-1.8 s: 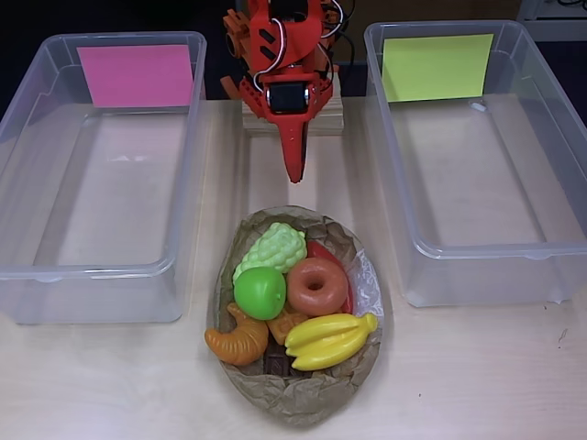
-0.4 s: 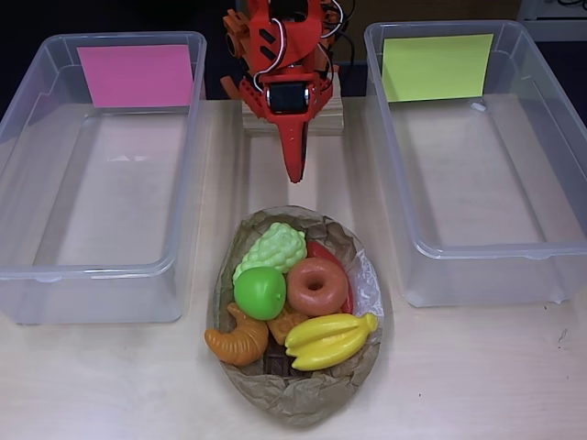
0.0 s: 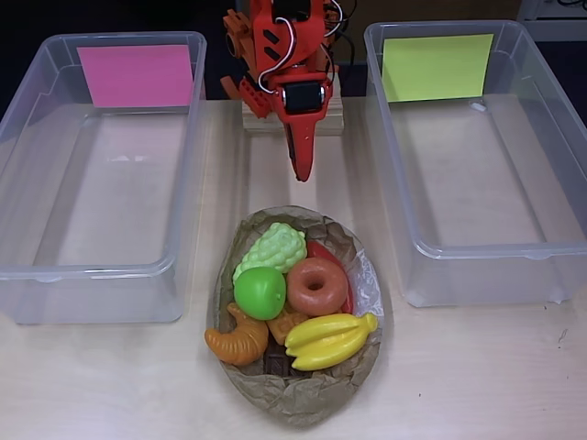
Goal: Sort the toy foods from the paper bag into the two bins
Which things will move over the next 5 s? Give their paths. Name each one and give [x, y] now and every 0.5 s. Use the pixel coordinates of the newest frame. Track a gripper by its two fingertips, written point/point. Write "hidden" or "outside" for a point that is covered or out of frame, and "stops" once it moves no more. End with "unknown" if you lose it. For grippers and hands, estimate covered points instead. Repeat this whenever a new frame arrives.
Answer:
green toy apple: [260, 292] [260, 292] [260, 292] [257, 295] [260, 295] [262, 289] [236, 252] [190, 199] [114, 138] [118, 152] [101, 181]
gripper: [298, 179]/[298, 179] [295, 144]/[295, 144] [277, 227]/[269, 264] [286, 268]/[252, 325] [284, 270]/[249, 326] [276, 269]/[256, 305] [272, 283]/[263, 315] [183, 178]/[168, 195] [138, 136]/[108, 141] [144, 155]/[108, 161] [147, 161]/[92, 167]

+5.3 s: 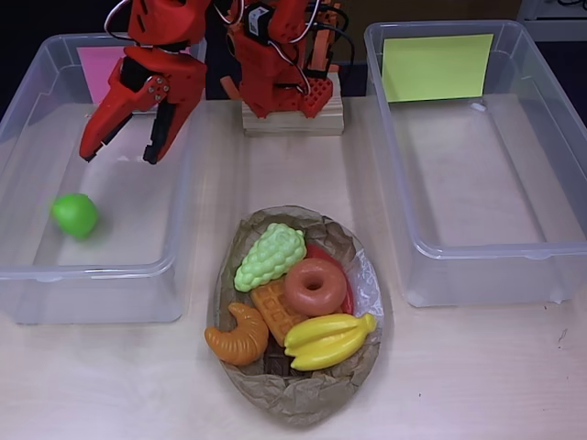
green toy apple: [74, 215] [72, 179] [83, 163] stops
toy croissant: [238, 337] [238, 337] [238, 337] [238, 337] [238, 337] [238, 343] [237, 348] [244, 341] [251, 329] [256, 318] [284, 282]
dark toy chocolate bar: [288, 354] [288, 354] [288, 354] [288, 354] [288, 354] [288, 354] [288, 354] [292, 348] [296, 344] [298, 342] [300, 340]
gripper: [149, 162]/[92, 168] [163, 149]/[123, 167] [226, 250]/[206, 308] [263, 305]/[266, 353] [259, 312]/[278, 366] [232, 320]/[252, 375] [228, 341]/[241, 384] [232, 345]/[234, 355] [241, 337]/[244, 347] [250, 323]/[253, 333] [252, 310]/[256, 320]

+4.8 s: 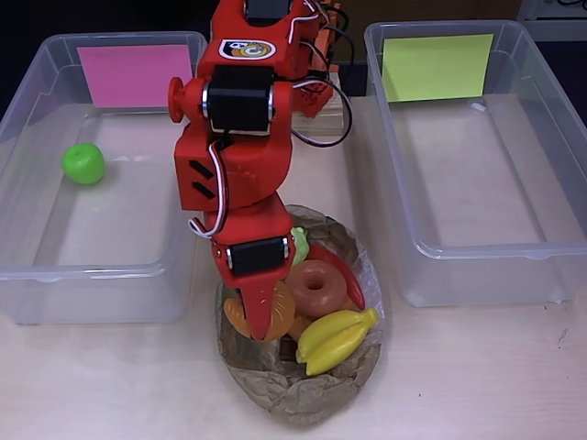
toy croissant: [260, 311] [322, 238] [416, 174] [489, 143] [474, 148] [465, 159] [444, 167] [431, 170] stops
gripper: [246, 312]/[249, 322] [266, 266]/[269, 274] [419, 160]/[426, 162] [472, 152]/[473, 157] [452, 148]/[449, 154] [455, 156]/[450, 165] [457, 154]/[449, 170] [467, 148]/[461, 166] [467, 149]/[461, 167] [482, 149]/[481, 170] [476, 170]/[498, 184]

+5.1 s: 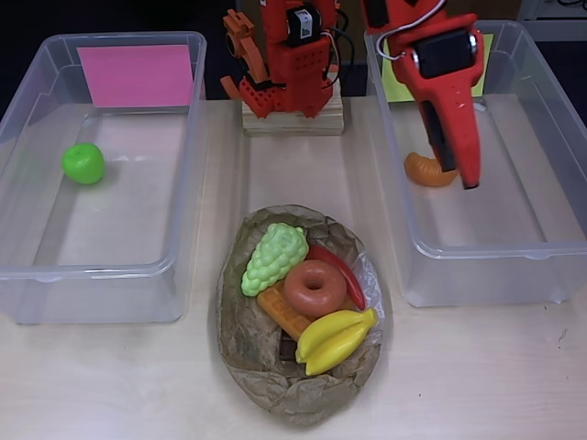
light green toy grapes: [275, 258] [275, 258] [275, 258] [272, 262] [267, 271] [278, 270] [293, 266] [108, 176] [89, 203] [95, 231] [89, 228]
dark toy chocolate bar: [300, 340] [300, 340] [300, 340] [295, 340] [290, 346] stops
gripper: [449, 176]/[468, 193] [334, 199]/[295, 228] [312, 223]/[265, 257] [308, 243]/[265, 278] [296, 255]/[270, 281] [309, 254]/[298, 276] [317, 239]/[314, 260] [156, 167]/[134, 174] [128, 196]/[99, 204] [138, 211]/[98, 219] [131, 197]/[92, 204]

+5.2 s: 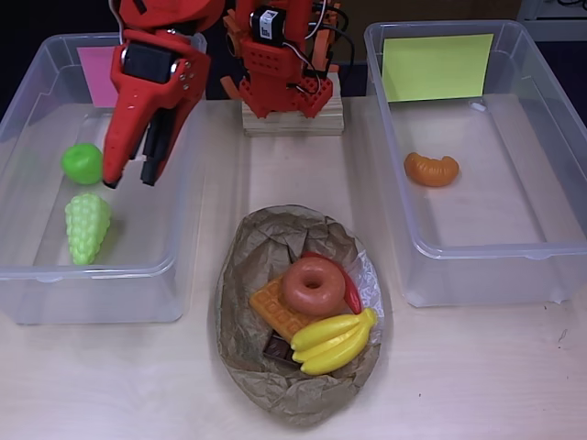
brown toy donut: [314, 286] [314, 286] [314, 286] [307, 283] [296, 279] [283, 276] [269, 277] [260, 288] [257, 288] [290, 258] [339, 211]
toy waffle: [296, 306] [296, 306] [296, 306] [295, 306] [292, 306] [290, 305] [290, 307] [278, 319] [273, 322] [277, 316] [280, 312]
red toy chili pepper: [335, 280] [335, 280] [335, 280] [334, 282] [334, 285] [333, 288] [331, 286] [323, 288] stops
gripper: [144, 189]/[113, 196] [308, 236]/[309, 289] [342, 234]/[330, 295] [328, 257]/[314, 319] [317, 260]/[309, 319] [304, 247]/[296, 309] [292, 258]/[280, 319] [275, 275]/[244, 336] [272, 279]/[250, 325] [295, 248]/[282, 297] [346, 212]/[340, 260]

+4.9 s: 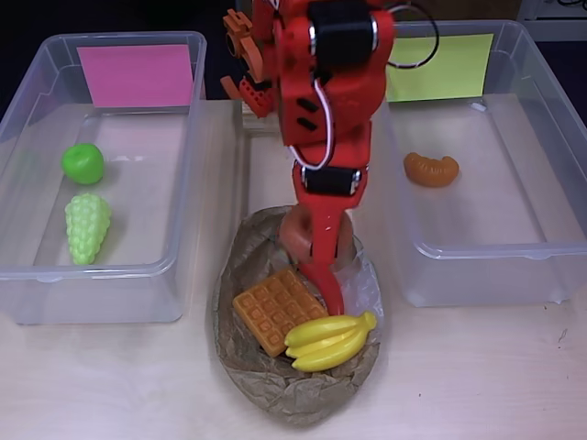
brown toy donut: [316, 234] [427, 157] [475, 156] [475, 179] [470, 195] [465, 211] [463, 217] stops
yellow toy bananas: [329, 342] [329, 342] [329, 342] [329, 342] [329, 342] [329, 342] [329, 342] [329, 342] [328, 343] [331, 325] [339, 293]
gripper: [327, 228]/[320, 278] [447, 141]/[444, 179] [485, 155]/[477, 189] [495, 182]/[482, 219] [511, 175]/[497, 229] [518, 133]/[526, 180] [433, 191]/[449, 215] [339, 273]/[352, 316] [341, 310]/[349, 357] [337, 324]/[338, 335] [349, 322]/[349, 327]

